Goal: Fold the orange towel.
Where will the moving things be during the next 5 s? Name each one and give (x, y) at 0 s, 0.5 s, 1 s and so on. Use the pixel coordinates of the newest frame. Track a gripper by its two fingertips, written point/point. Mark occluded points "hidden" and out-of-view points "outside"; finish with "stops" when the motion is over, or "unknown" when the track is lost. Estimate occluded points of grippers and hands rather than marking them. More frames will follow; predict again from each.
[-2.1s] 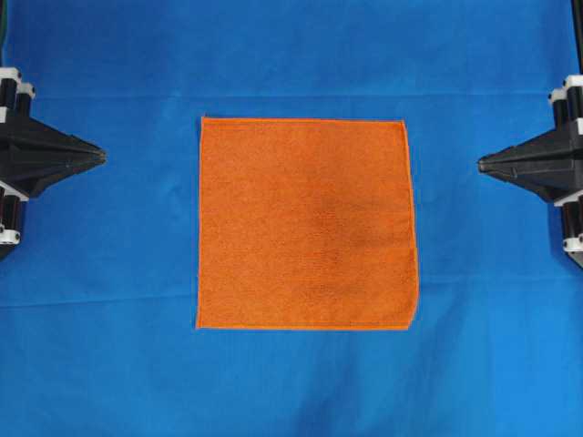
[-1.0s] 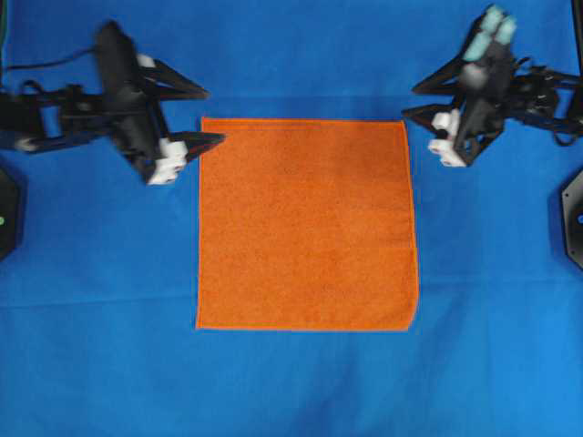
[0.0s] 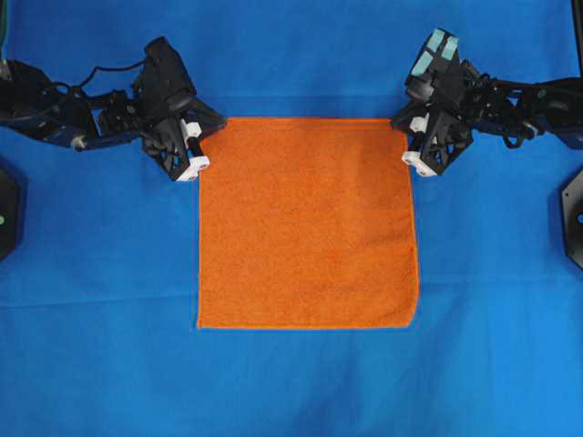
orange towel: (307, 223) (308, 219) (308, 221) (309, 256) (307, 275) (308, 276) (308, 279) (309, 283) (309, 283) (309, 282) (308, 275)
robot's left gripper: (223, 124)/(224, 127) (230, 117)/(231, 120) (228, 135)/(230, 139) (217, 223)/(217, 227) (213, 302)/(212, 307) (217, 308)/(217, 313) (220, 278)/(216, 331) (212, 239)/(210, 291) (210, 232)/(211, 283) (210, 217)/(212, 267) (205, 235)/(206, 239)
robot's right gripper: (392, 129)/(399, 116) (390, 121)/(397, 108) (396, 136)/(402, 121) (408, 222)/(411, 206) (409, 295)/(410, 278) (410, 305)/(411, 288) (412, 320)/(416, 266) (410, 274)/(417, 223) (399, 258)/(409, 210) (396, 258)/(407, 212) (400, 242)/(403, 226)

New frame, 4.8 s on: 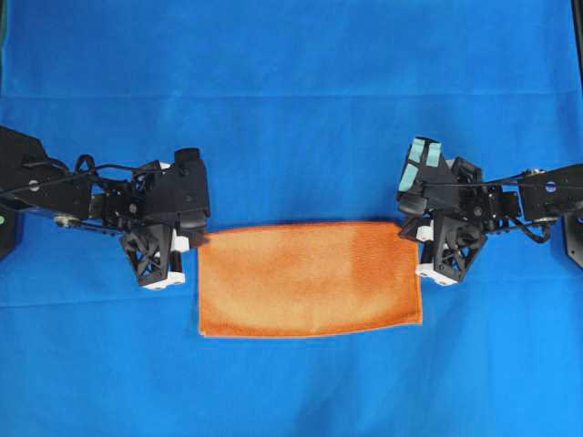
orange towel: (310, 280) (305, 269) (313, 246) (324, 224) (338, 201) (341, 186) (366, 189) (374, 197) (361, 203) (351, 206) (342, 207)
robot's left gripper: (208, 232)/(209, 244) (208, 216)/(208, 220) (210, 206)/(211, 211) (210, 200)/(211, 204) (239, 239)/(239, 244) (323, 290)/(323, 296) (359, 297)/(359, 302) (431, 312)/(430, 317) (343, 302)/(342, 307) (303, 305)/(302, 310) (306, 290)/(300, 329)
robot's right gripper: (400, 244)/(404, 226) (398, 241)/(402, 225) (409, 229)/(412, 211) (423, 217)/(425, 198) (411, 163)/(417, 146) (370, 80)/(379, 64) (349, 72)/(358, 56) (410, 82)/(419, 66) (346, 92)/(354, 77) (319, 105)/(327, 89) (308, 123)/(325, 79)

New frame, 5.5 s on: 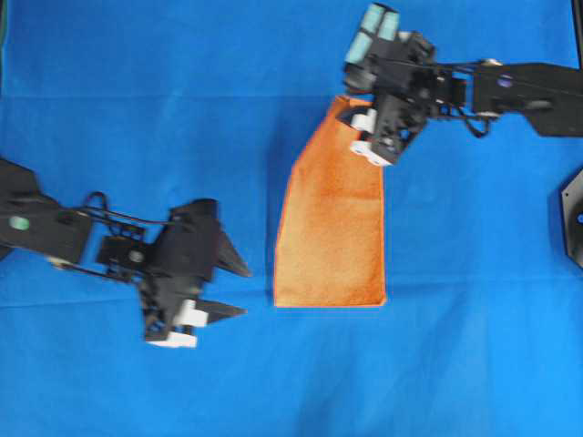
orange towel: (333, 209) (329, 201) (329, 201) (329, 201) (329, 201) (329, 201) (330, 200) (330, 198) (329, 195) (327, 192) (325, 218)
robot's left gripper: (249, 275)/(242, 314) (194, 244)/(186, 284) (178, 214)/(171, 255) (187, 185)/(184, 226) (256, 94)/(268, 134) (286, 77)/(306, 122) (294, 97)/(298, 106) (295, 100)/(296, 103) (295, 79)/(296, 83) (291, 94)/(293, 98) (284, 175)/(285, 180)
robot's right gripper: (335, 129)/(353, 84) (399, 149)/(418, 99) (414, 187)/(423, 131) (412, 175)/(424, 120) (390, 116)/(413, 71) (362, 124)/(385, 84) (364, 116)/(375, 98) (364, 120)/(371, 107) (366, 100)/(374, 87) (364, 103)/(372, 88) (367, 183)/(372, 166)

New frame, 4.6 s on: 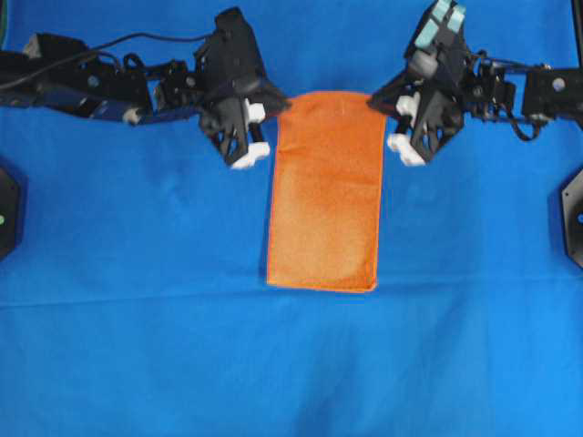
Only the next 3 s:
orange towel: (327, 191) (325, 224) (324, 234) stops
robot's left gripper: (291, 104)/(293, 108) (283, 191)/(283, 195) (277, 252)/(276, 256) (274, 269)/(273, 273) (283, 260)/(280, 284) (250, 232)/(241, 288) (171, 196)/(159, 258)
robot's right gripper: (365, 112)/(373, 96) (367, 199)/(371, 181) (368, 250)/(370, 233) (365, 268)/(367, 250) (363, 286)/(370, 235) (381, 262)/(388, 209) (451, 232)/(453, 171)

